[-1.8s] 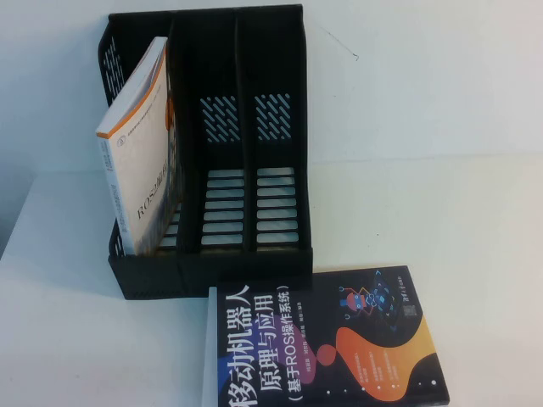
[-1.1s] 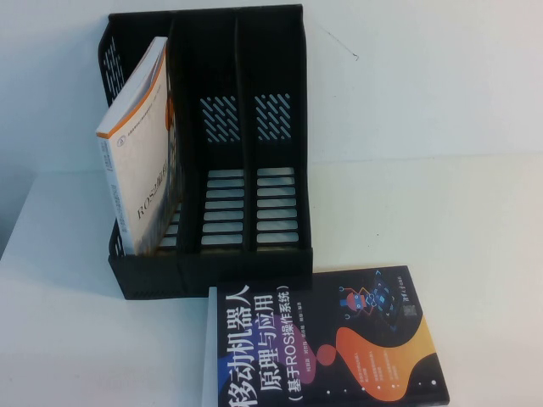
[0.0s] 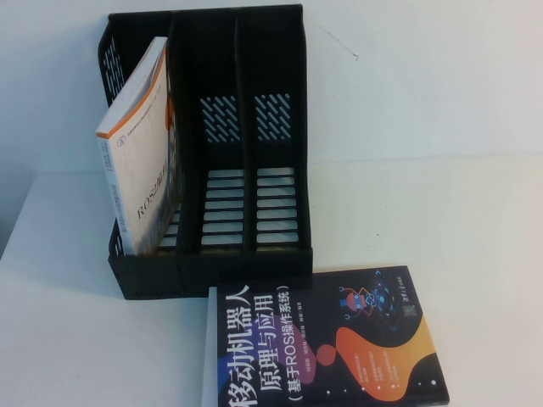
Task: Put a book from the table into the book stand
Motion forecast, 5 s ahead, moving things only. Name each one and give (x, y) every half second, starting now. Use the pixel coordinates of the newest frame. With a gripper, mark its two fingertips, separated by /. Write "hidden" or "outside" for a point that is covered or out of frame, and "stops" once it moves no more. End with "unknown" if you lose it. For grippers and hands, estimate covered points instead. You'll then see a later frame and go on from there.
dark book with orange and purple cover art: (323, 342) (323, 342) (323, 342) (319, 342) (314, 342) (305, 343) (289, 345) (276, 346) stops
robot's left gripper: outside outside outside (15, 330)/(15, 330) (78, 347)/(78, 347) (82, 349)/(82, 349) (98, 344)/(98, 344) (130, 339)/(130, 339) (210, 330)/(210, 330) (186, 330)/(186, 330) (151, 339)/(181, 311)
robot's right gripper: outside outside outside outside (454, 333)/(455, 333) (404, 332)/(404, 332) (384, 334)/(385, 334) (407, 286)/(407, 286) outside outside outside

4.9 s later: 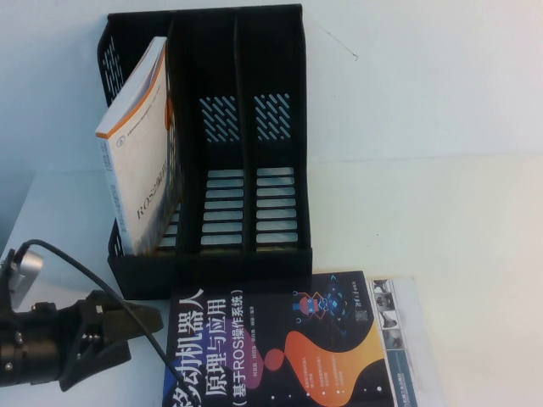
dark book with orange and purple cover art: (276, 346) (276, 346) (276, 346) (277, 345) (281, 343) (286, 338) (273, 320) (217, 229) (161, 136) (143, 109) (139, 101)
robot's left gripper: (151, 337)/(178, 309) (168, 334)/(192, 302) (196, 351)/(216, 322) (213, 362)/(232, 337) (222, 346)/(228, 337) (232, 335)/(236, 329) (225, 306)/(229, 302) (191, 205)/(196, 204) (103, 61)/(112, 59) (117, 40)/(125, 36) (115, 15)/(123, 11)

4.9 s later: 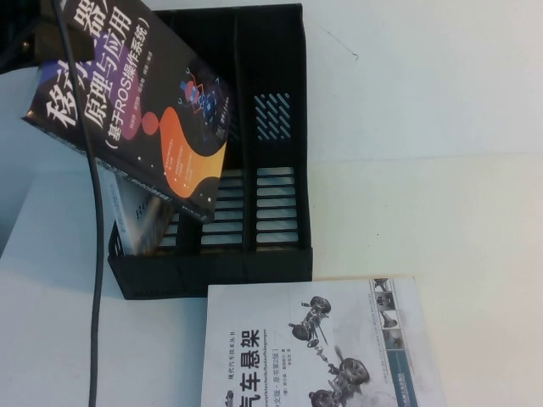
dark book with orange and purple cover art: (135, 99) (153, 110) (171, 122) (183, 130) (169, 125) (159, 122) (171, 124) (183, 130) (186, 148) stops
white book with orange trim: (142, 150) (144, 150) (147, 149) (148, 149) (144, 150) (141, 150) (144, 150) (148, 149) (138, 149) (130, 148) (129, 148)
robot's left gripper: (116, 19)/(124, 14) (129, 31)/(138, 27) (176, 61)/(186, 58) (198, 69)/(207, 66) (172, 50)/(183, 48) (173, 39)/(184, 37) (197, 56)/(207, 54) (203, 57)/(212, 55) (183, 61)/(224, 57) outside outside

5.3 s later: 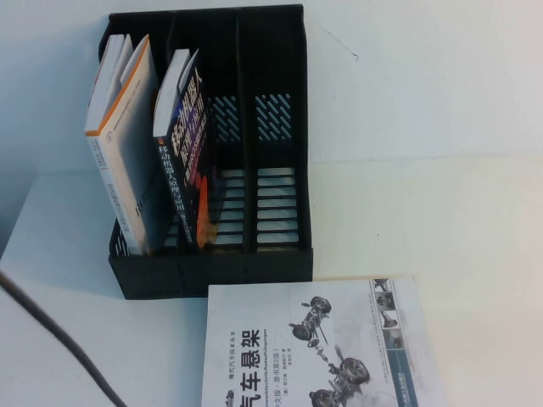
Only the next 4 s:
robot's left gripper: outside (58, 343)/(58, 343) outside outside stops

